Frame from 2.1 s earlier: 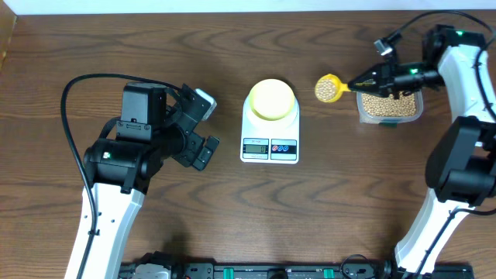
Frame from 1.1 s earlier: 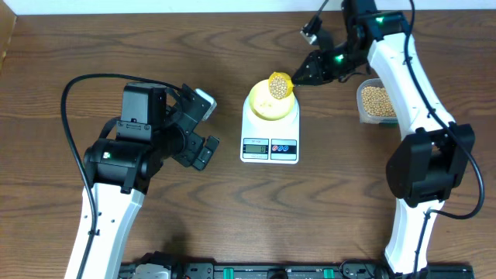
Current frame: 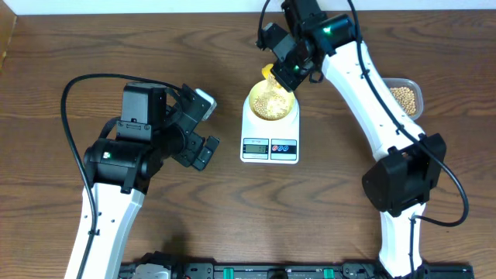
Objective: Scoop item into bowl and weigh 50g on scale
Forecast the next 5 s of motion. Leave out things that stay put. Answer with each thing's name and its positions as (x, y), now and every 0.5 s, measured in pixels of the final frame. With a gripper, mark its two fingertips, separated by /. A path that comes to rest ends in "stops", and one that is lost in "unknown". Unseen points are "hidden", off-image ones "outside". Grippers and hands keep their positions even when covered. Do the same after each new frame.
yellow scoop: (270, 74) (274, 74) (329, 47) (392, 77) (403, 98) (395, 102) (382, 102) (385, 102) (394, 97) (402, 91) (358, 84)
robot's right gripper: (280, 77)/(280, 77) (284, 77)/(284, 77) (343, 47)/(343, 47) (402, 78)/(402, 78) (401, 96)/(401, 96) (380, 99)/(380, 99) (375, 98)/(375, 98) (396, 100)/(396, 100) (410, 94)/(410, 94) (418, 92)/(418, 92) (403, 81)/(403, 81)

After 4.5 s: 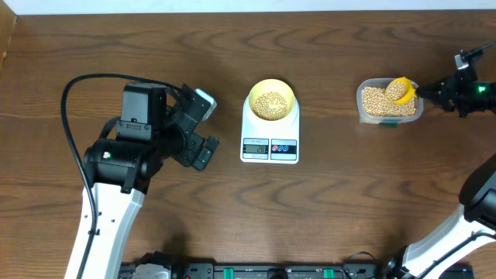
yellow scoop: (402, 91) (358, 84) (314, 77) (285, 76) (278, 84) (281, 78) (284, 89) (282, 89) (280, 89) (277, 88) (275, 87)
robot's right gripper: (418, 92)/(418, 92) (403, 81)/(403, 81) (342, 76)/(342, 76) (290, 77)/(290, 77) (289, 81)/(289, 81) (291, 74)/(291, 74) (292, 85)/(292, 85) (286, 86)/(286, 86) (284, 88)/(284, 88) (282, 86)/(282, 86) (276, 83)/(276, 83)

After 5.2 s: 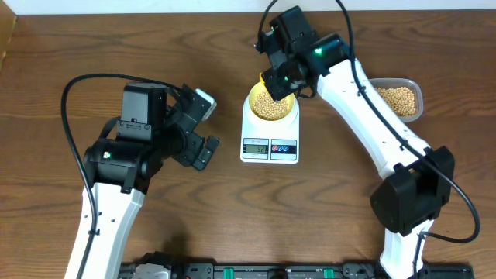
yellow scoop: (272, 84) hidden hidden hidden hidden (269, 95) (266, 96) (263, 97) (268, 94) (274, 88) (274, 86)
robot's right gripper: (274, 84)/(274, 84) (277, 90)/(277, 90) (280, 89)/(280, 89) (280, 90)/(280, 90) (278, 93)/(278, 93) (273, 96)/(273, 96) (271, 100)/(271, 100) (267, 101)/(267, 101) (274, 95)/(274, 95) (282, 86)/(282, 86) (285, 83)/(285, 83)

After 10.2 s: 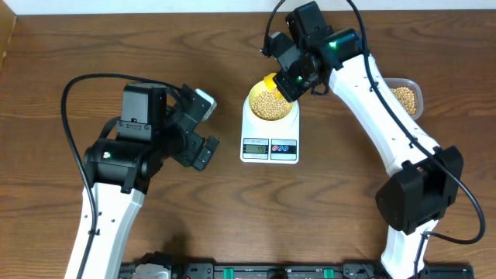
yellow scoop: (274, 85) (272, 83) (277, 79) (289, 73) (316, 65) (357, 73) (392, 86) (358, 74) (302, 71) (272, 80) hidden
robot's right gripper: (281, 86)/(281, 86) (277, 86)/(277, 86) (287, 78)/(287, 78) (307, 66)/(307, 66) (324, 60)/(324, 60) (402, 74)/(402, 74) (396, 84)/(396, 84) (354, 65)/(354, 65) (295, 66)/(295, 66) (275, 83)/(275, 83) (275, 89)/(275, 89)

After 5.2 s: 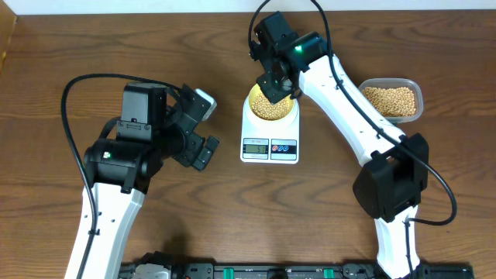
yellow scoop: hidden hidden hidden hidden hidden (270, 84) (272, 84) (274, 83) (278, 80) (296, 75) (317, 72)
robot's right gripper: (276, 88)/(276, 88) (276, 89)/(276, 89) (277, 96)/(277, 96) (271, 96)/(271, 96) (270, 96)/(270, 96) (274, 88)/(274, 88) (275, 86)/(275, 86) (281, 83)/(281, 83) (288, 78)/(288, 78) (292, 76)/(292, 76) (377, 78)/(377, 78)

